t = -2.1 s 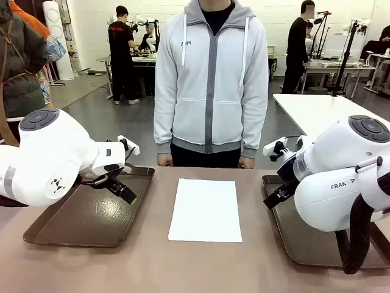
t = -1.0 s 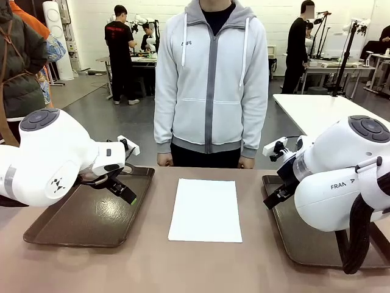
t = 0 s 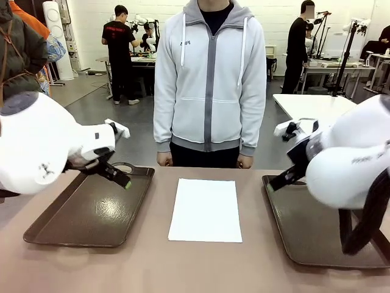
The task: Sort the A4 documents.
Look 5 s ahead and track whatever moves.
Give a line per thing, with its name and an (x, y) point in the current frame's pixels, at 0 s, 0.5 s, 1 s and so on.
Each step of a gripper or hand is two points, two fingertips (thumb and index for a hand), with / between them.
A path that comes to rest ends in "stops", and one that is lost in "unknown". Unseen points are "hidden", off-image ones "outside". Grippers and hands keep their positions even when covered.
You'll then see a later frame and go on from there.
white A4 sheet: (206, 210) (206, 210) (206, 210) (206, 210) (206, 210) (206, 210) (206, 210) (205, 209) (201, 207) (197, 204) (200, 202)
hand on the left: (171, 165)/(166, 168) (170, 165)/(166, 168) (170, 165)/(166, 168) (170, 165)/(166, 168) (170, 165)/(166, 168) (171, 165)/(166, 167) (171, 163)/(166, 166) (171, 162)/(167, 167) (171, 169)/(167, 175) (171, 175)/(167, 182) (179, 173)/(175, 180)
hand on the right: (237, 165)/(241, 168) (237, 165)/(241, 168) (237, 165)/(241, 168) (237, 165)/(241, 168) (237, 165)/(241, 168) (237, 165)/(242, 168) (236, 166)/(240, 168) (235, 167)/(238, 171) (227, 170)/(230, 174) (220, 173)/(222, 176) (222, 170)/(221, 172)
robot's left gripper: (128, 184)/(107, 173) (90, 160)/(69, 156) (62, 151)/(43, 150) (66, 155)/(49, 153) (67, 152)/(52, 150) stops
robot's right gripper: (294, 176)/(271, 186) (329, 153)/(307, 161) (350, 143)/(329, 147) stops

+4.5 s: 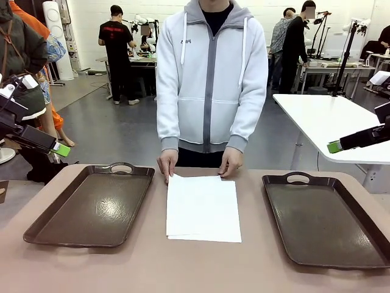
white A4 sheet: (197, 204) (200, 202) (199, 191) (194, 169) (190, 158) (189, 154) (187, 152) (185, 156) (192, 158) (195, 158) (197, 159)
hand on the left: (171, 175)/(167, 182) (179, 173)/(175, 180) (181, 166)/(176, 172) (174, 153)/(169, 157) (171, 147)/(165, 149) (170, 145)/(164, 147) (168, 144)/(162, 146) (166, 144)/(160, 147) (172, 143)/(166, 146) (177, 143)/(172, 145) (181, 144)/(176, 146)
hand on the right: (220, 173)/(222, 176) (222, 170)/(221, 172) (221, 163)/(219, 164) (215, 150)/(218, 153) (224, 145)/(231, 150) (244, 145)/(254, 152) (266, 150)/(281, 159) (292, 169)/(314, 178) (293, 167)/(314, 176) (301, 169)/(322, 180) (306, 171)/(328, 182)
robot's right gripper: (352, 145)/(331, 148) (352, 145)/(331, 148) (352, 145)/(331, 148) (352, 145)/(331, 148) (352, 145)/(331, 148) (352, 145)/(331, 148) (352, 145)/(331, 148) (352, 145)/(331, 148) (352, 145)/(331, 148) (352, 145)/(331, 148) (339, 154)/(320, 152)

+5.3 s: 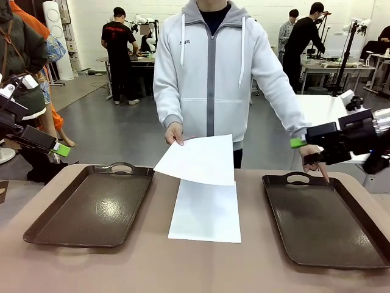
robot's right gripper: (307, 160)/(294, 146) (268, 169)/(261, 147) (246, 171)/(241, 148) (230, 173)/(227, 148) (226, 170)/(224, 145) (224, 170)/(221, 146) (219, 168)/(217, 146) (216, 164)/(214, 152) (215, 159)/(215, 156) stops

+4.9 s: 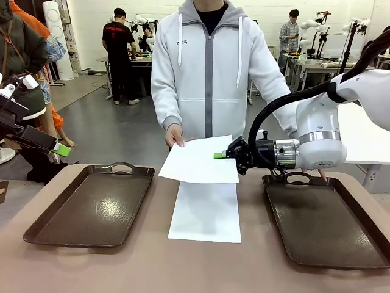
white A4 sheet: (202, 161) (201, 163) (201, 166) (206, 171) (220, 173) (261, 176) (286, 193) (304, 211) (313, 216) (320, 215) (320, 215)
hand on the left: (183, 146)/(179, 147) (181, 146)/(178, 150) (178, 147)/(177, 153) (173, 154)/(176, 157) (165, 165)/(161, 167) stops
robot's right gripper: (215, 157)/(215, 156) (215, 156)/(215, 156) (215, 156)/(215, 156) (215, 156)/(215, 156) (225, 160)/(225, 160) (266, 165)/(266, 164) (296, 179)/(296, 179) (308, 199)/(308, 198) (318, 206)/(318, 206) (327, 204)/(327, 203) (327, 204)/(327, 204)

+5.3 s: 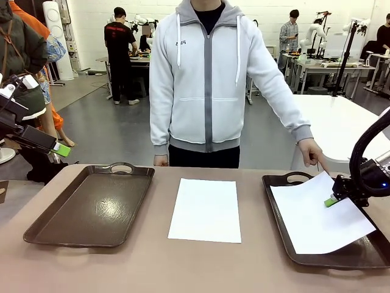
hand on the right: (307, 165)/(329, 174) (308, 165)/(329, 173) (307, 164)/(328, 172) (271, 152)/(276, 156) (240, 158)/(245, 162) (238, 164)/(242, 168) stops
robot's right gripper: (327, 206)/(327, 205) (329, 208)/(322, 202) (343, 214)/(326, 200) (358, 215)/(333, 199) (357, 215)/(332, 199) (357, 215)/(333, 199) (357, 215)/(333, 199) (358, 211)/(333, 196) (325, 173)/(305, 168) (321, 160)/(315, 162) (318, 161)/(311, 168)

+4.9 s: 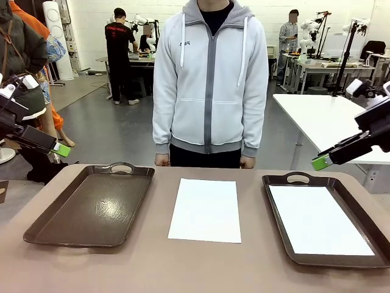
white A4 sheet: (206, 211) (206, 211) (206, 211) (206, 211) (206, 210) (203, 203) (199, 198) (198, 178) (196, 155) (193, 154) (189, 151)
hand on the left: (168, 165)/(164, 167) (168, 165)/(164, 168) (168, 161)/(166, 165) (179, 163)/(172, 168) (186, 179)/(180, 179) (184, 173)/(179, 175) (179, 168)/(175, 170) (173, 156)/(170, 159) (170, 143)/(166, 147) (171, 141)/(166, 145) (173, 140)/(167, 143)
hand on the right: (241, 165)/(244, 168) (241, 165)/(244, 168) (242, 164)/(243, 167) (235, 159)/(239, 162) (233, 160)/(235, 164) (230, 163)/(231, 172) (229, 165)/(230, 177) (224, 156)/(226, 165) (217, 145)/(223, 148) (217, 143)/(223, 146) (216, 141)/(222, 144)
robot's right gripper: (321, 160)/(314, 167) (312, 162)/(304, 167) (317, 160)/(308, 163) stops

